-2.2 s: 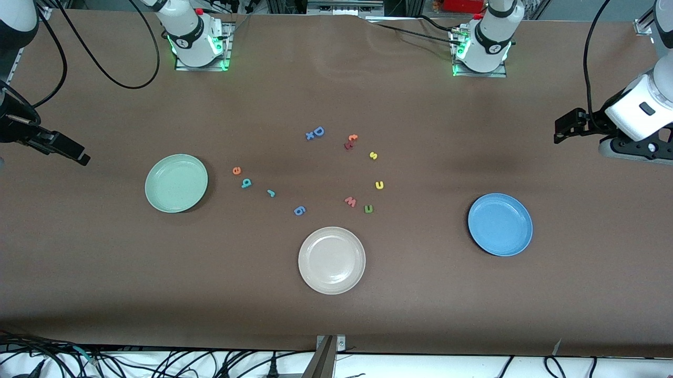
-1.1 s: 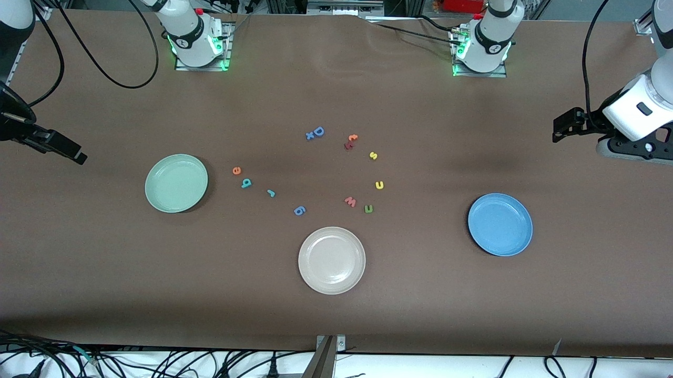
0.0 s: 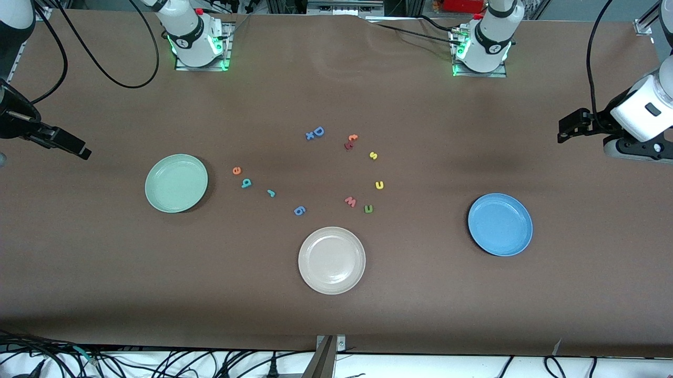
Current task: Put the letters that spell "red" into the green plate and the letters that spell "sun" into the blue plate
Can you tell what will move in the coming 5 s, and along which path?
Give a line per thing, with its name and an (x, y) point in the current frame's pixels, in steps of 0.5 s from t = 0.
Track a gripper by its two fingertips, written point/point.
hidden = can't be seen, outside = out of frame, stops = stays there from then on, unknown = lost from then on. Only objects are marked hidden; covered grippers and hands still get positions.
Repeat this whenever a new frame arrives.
robot's left gripper: (560, 139)/(602, 144) (556, 140)/(598, 142) (556, 138)/(597, 141) (555, 136)/(596, 137) (555, 136)/(597, 137) (555, 136)/(597, 137) (556, 136)/(597, 137) (556, 136)/(597, 137) (555, 136)/(596, 137) (540, 136)/(580, 139) (499, 156)/(537, 160)
robot's right gripper: (54, 146)/(88, 156) (55, 146)/(88, 156) (55, 146)/(88, 156) (55, 146)/(89, 156) (87, 146)/(118, 159) (156, 155)/(184, 173) (189, 161)/(214, 177) (207, 157)/(231, 171) (215, 168)/(237, 180) (223, 163)/(244, 177) (228, 163)/(242, 172)

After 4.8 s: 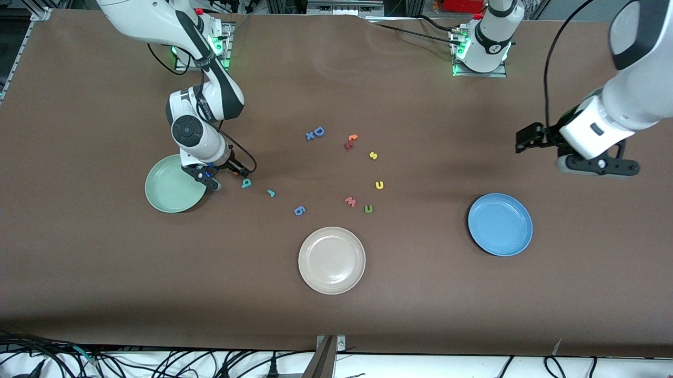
robot's left gripper: (517, 149)/(556, 153) (465, 168)/(500, 173) (426, 181)/(459, 184) (393, 187)/(425, 189) (374, 191)/(405, 193) (369, 188)/(398, 190) (370, 186)/(398, 189) (365, 185)/(393, 188) stops
robot's right gripper: (225, 161)/(244, 173) (229, 165)/(242, 174) (230, 167)/(243, 176) (235, 170)/(241, 175) (220, 173)/(226, 178) (159, 165)/(167, 170) (145, 178)/(153, 181) (152, 181)/(161, 186) (160, 178)/(181, 192) (207, 185)/(224, 202) (237, 185)/(252, 203)

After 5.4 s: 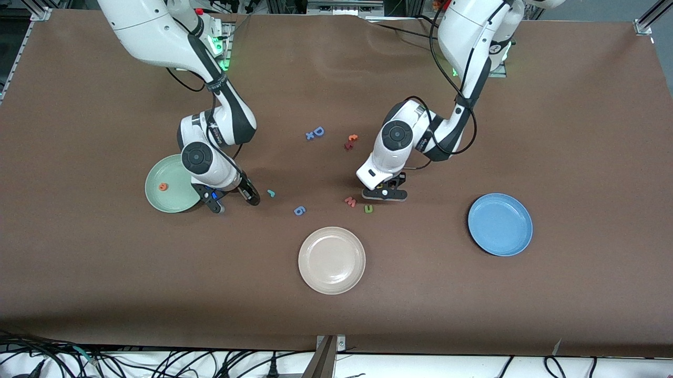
robot's left gripper: (370, 185)/(386, 186) (374, 186)/(381, 186) (374, 186)/(381, 186) (374, 187)/(381, 187) (378, 187)/(386, 188) (401, 190)/(409, 190) (438, 188)/(447, 191) (484, 199)/(491, 203) (501, 211)/(509, 215) (498, 209)/(512, 217) (493, 206)/(519, 220)
robot's right gripper: (241, 180)/(255, 197) (243, 174)/(254, 188) (245, 178)/(255, 190) (243, 179)/(254, 191) (245, 182)/(250, 188) (212, 171)/(218, 176) (170, 165)/(177, 170) (173, 173)/(181, 178) (171, 168)/(190, 183) (222, 173)/(239, 194) (260, 187)/(268, 210)

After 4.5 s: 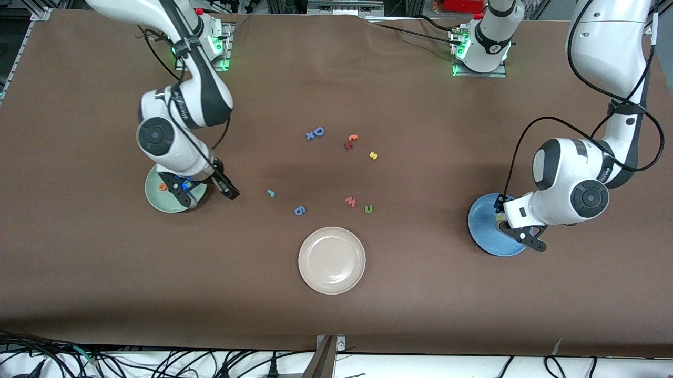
robot's left gripper: (498, 210)/(512, 217) (494, 206)/(520, 220) (471, 205)/(498, 217) (425, 198)/(454, 205) (402, 188)/(429, 193) (375, 166)/(402, 167) (372, 162)/(398, 160) (365, 156)/(391, 154) (364, 158)/(389, 155) (364, 156)/(381, 153) (366, 155)/(376, 154)
robot's right gripper: (219, 172)/(236, 193) (259, 187)/(267, 210) (272, 184)/(274, 207) (273, 184)/(274, 203) (273, 184)/(274, 201) (273, 183)/(274, 200) (273, 188)/(274, 195) (270, 189)/(270, 194) (229, 172)/(230, 177) (195, 169)/(197, 174) (196, 169)/(199, 175)

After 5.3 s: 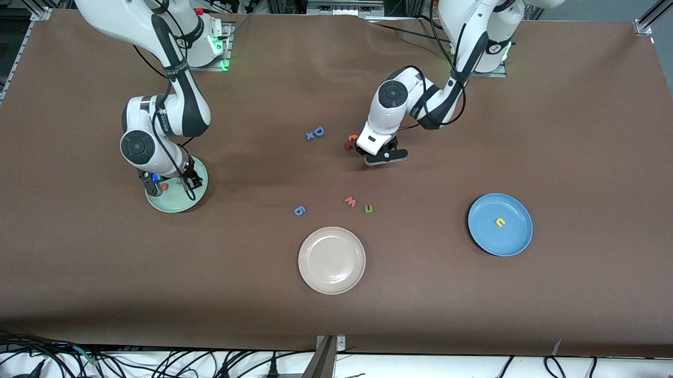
robot's left gripper: (368, 155)/(375, 154) (368, 156)/(375, 155) (379, 163)/(387, 161) (411, 172)/(419, 172) (449, 182)/(457, 183) (489, 194)/(497, 197) (502, 206)/(513, 210) (486, 207)/(515, 214) (433, 199)/(461, 199) (399, 202)/(427, 199) (387, 210)/(414, 206)
robot's right gripper: (193, 165)/(199, 180) (177, 151)/(191, 177) (139, 141)/(166, 165) (104, 149)/(140, 162) (79, 154)/(116, 166) (58, 154)/(96, 163) (64, 153)/(102, 161) (73, 154)/(111, 160) stops

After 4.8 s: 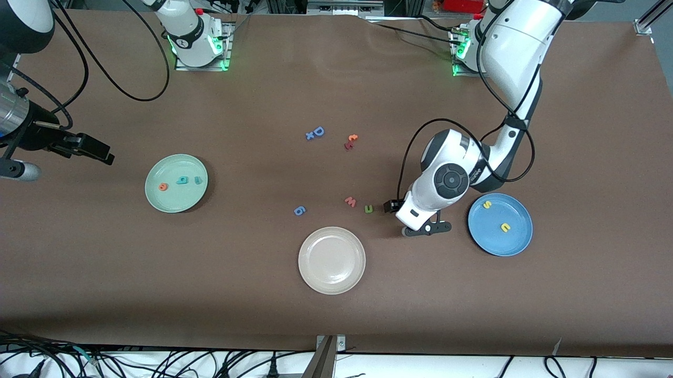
robot's left gripper: (391, 209)/(419, 205) (374, 209)/(401, 204) (365, 211)/(391, 205) (357, 208)/(383, 203) (359, 209)/(383, 205) (363, 209)/(381, 206) (364, 210)/(379, 207) (368, 210)/(375, 209) (370, 212)/(378, 210) (400, 212)/(408, 211) (433, 210)/(441, 211)

